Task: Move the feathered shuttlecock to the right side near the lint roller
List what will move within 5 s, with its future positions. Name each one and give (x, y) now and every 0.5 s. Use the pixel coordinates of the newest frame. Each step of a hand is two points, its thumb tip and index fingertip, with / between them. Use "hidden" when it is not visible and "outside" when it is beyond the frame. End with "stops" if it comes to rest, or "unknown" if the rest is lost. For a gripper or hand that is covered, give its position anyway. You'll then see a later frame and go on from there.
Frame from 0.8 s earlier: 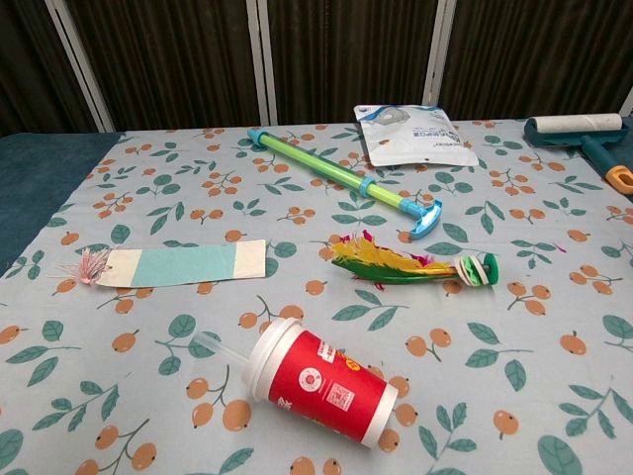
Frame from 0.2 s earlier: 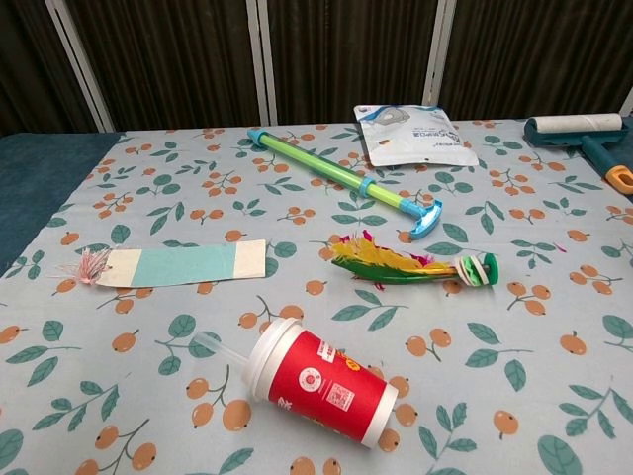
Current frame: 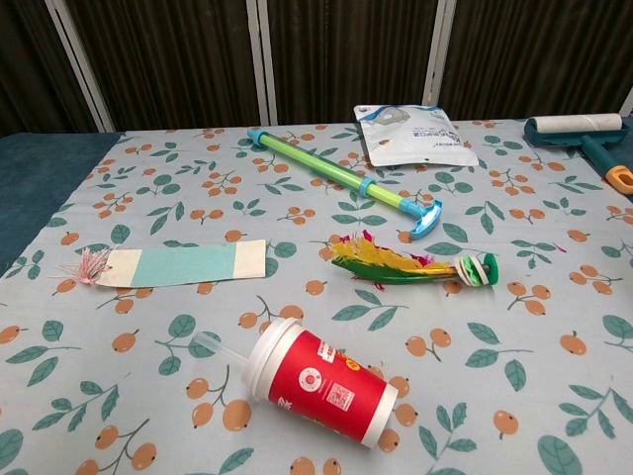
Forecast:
colorful feathered shuttlecock: (412, 264) (412, 264) (412, 264) (412, 264) (412, 264) (412, 264) (412, 264) (417, 236) (426, 184) (500, 143) (543, 149)
robot hand: outside outside (437, 201)/(425, 166) (384, 243)/(376, 211) (365, 256)/(361, 231) (354, 254)/(356, 237) (357, 247)/(359, 239) (378, 201)/(380, 192) (421, 139)/(425, 125) (511, 90)/(519, 71) (557, 103)/(567, 85)

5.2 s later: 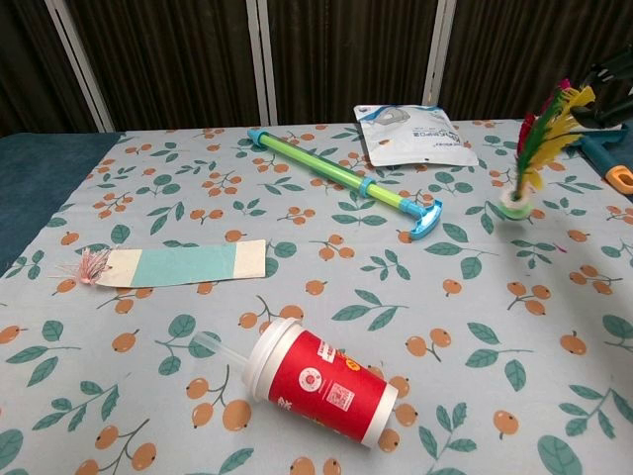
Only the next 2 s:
colorful feathered shuttlecock: (542, 145) (540, 158) (564, 171) (572, 172) (575, 169)
robot hand: (572, 111)/(582, 92) (584, 125)/(592, 104) (596, 137)/(604, 116) (602, 136)/(609, 114) (609, 140)/(622, 108)

